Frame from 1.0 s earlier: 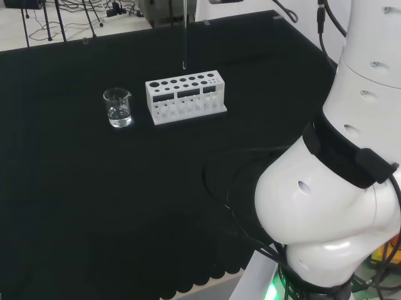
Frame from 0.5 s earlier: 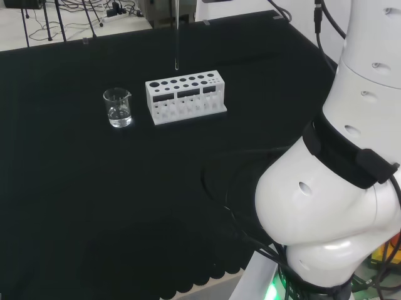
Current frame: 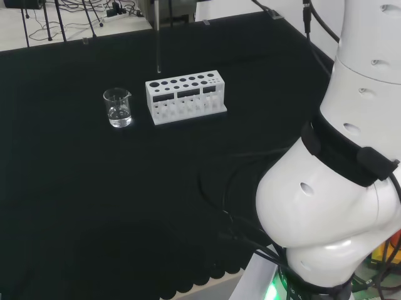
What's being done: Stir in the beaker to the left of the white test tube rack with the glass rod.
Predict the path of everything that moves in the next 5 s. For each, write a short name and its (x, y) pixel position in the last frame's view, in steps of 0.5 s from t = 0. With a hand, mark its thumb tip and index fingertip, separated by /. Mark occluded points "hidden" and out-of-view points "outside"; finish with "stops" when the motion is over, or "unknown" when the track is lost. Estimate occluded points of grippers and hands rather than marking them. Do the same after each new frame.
glass rod: (157, 30) (134, 39) (123, 46) (113, 57) (111, 69) (109, 81) (107, 80) (115, 77) (120, 77) (114, 79) (106, 77)
robot hand: outside (133, 7)/(128, 4) (121, 13)/(113, 12) (110, 24)/(104, 23) (107, 38)/(102, 37) (105, 51)/(100, 49) (104, 50)/(98, 48) (111, 46)/(105, 44) (117, 46)/(111, 44) (111, 48)/(105, 46) (102, 46)/(97, 44)

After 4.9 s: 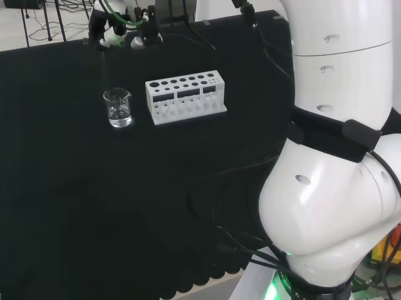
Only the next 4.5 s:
glass rod: (105, 77) (108, 77) (111, 77) (114, 78) (117, 78) (119, 79) (120, 80) (114, 81) (114, 79) (121, 77)
robot hand: (101, 46)/(96, 44) (105, 46)/(99, 44) (108, 46)/(102, 44) (111, 47)/(105, 45) (114, 48)/(108, 46) (117, 49)/(111, 47) (117, 50)/(112, 48) (111, 51)/(105, 49) (111, 49)/(105, 46) (117, 46)/(112, 44)

